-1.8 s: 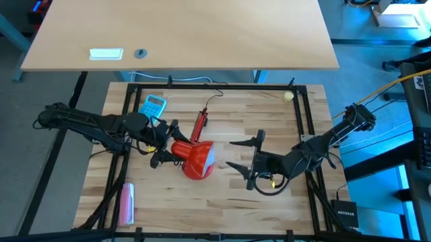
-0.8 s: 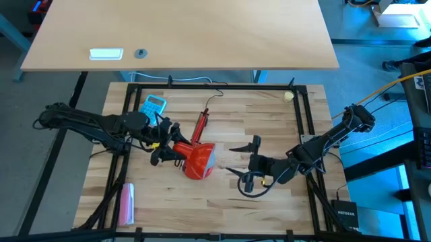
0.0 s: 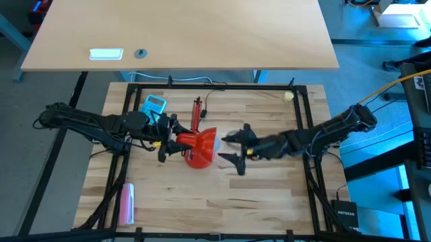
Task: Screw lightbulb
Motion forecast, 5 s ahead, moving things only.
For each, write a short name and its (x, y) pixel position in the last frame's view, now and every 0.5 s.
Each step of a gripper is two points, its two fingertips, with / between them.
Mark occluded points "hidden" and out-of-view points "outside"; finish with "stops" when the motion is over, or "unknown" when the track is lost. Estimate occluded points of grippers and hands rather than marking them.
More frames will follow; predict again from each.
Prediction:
white lightbulb: (208, 143) (208, 143) (208, 143) (208, 143) (208, 143) (208, 143) (208, 143) (209, 143) (209, 143) (214, 143) (231, 142)
robot's right gripper: (219, 154)/(222, 140) (213, 146)/(214, 135) (210, 147)/(211, 137) (210, 147)/(212, 137) (210, 148)/(211, 136) (210, 148)/(211, 135) (208, 146)/(209, 137) (209, 148)/(209, 136) (210, 145)/(210, 139) (213, 146)/(212, 143) (232, 149)/(236, 140)

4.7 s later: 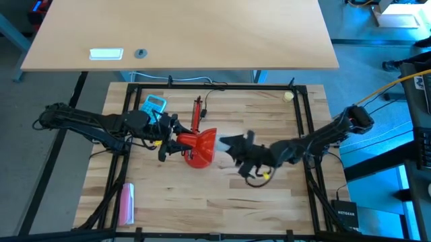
white lightbulb: (218, 143) (240, 142) (242, 140) (246, 145) (247, 146) (249, 148) (245, 153) (235, 154) (222, 153) (227, 154) (234, 155)
robot's left gripper: (194, 137)/(192, 148) (194, 137)/(191, 150) (178, 126)/(175, 142) (163, 113)/(166, 127) (165, 118)/(168, 132) (167, 120)/(170, 133) (167, 121)/(170, 133) (167, 122)/(169, 135) (167, 124)/(168, 138) (165, 126)/(164, 136) (159, 128)/(158, 135)
robot's right gripper: (218, 146)/(219, 141) (239, 148)/(244, 137) (241, 146)/(247, 135) (244, 150)/(248, 140) (245, 150)/(249, 142) (249, 152)/(252, 143) (247, 157)/(251, 145) (249, 146)/(252, 132) (251, 142)/(254, 128) (263, 134)/(265, 120) (269, 131)/(269, 126)

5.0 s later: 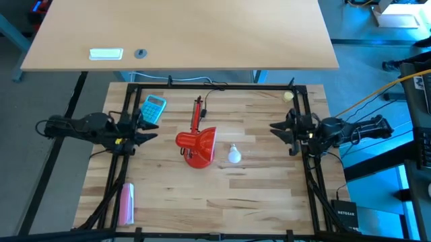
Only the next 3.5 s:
white lightbulb: (234, 155) (233, 155) (229, 154) (224, 154) (228, 154) (230, 155) (228, 154) (226, 154)
robot's left gripper: (159, 128)/(158, 135) (158, 130)/(158, 137) (160, 135)/(159, 142) (167, 137)/(166, 144) (167, 133)/(166, 140) (167, 127)/(167, 133) stops
robot's right gripper: (269, 131)/(269, 126) (272, 137)/(272, 135) (268, 141)/(268, 138) (268, 141)/(267, 139) (266, 138)/(266, 136) stops

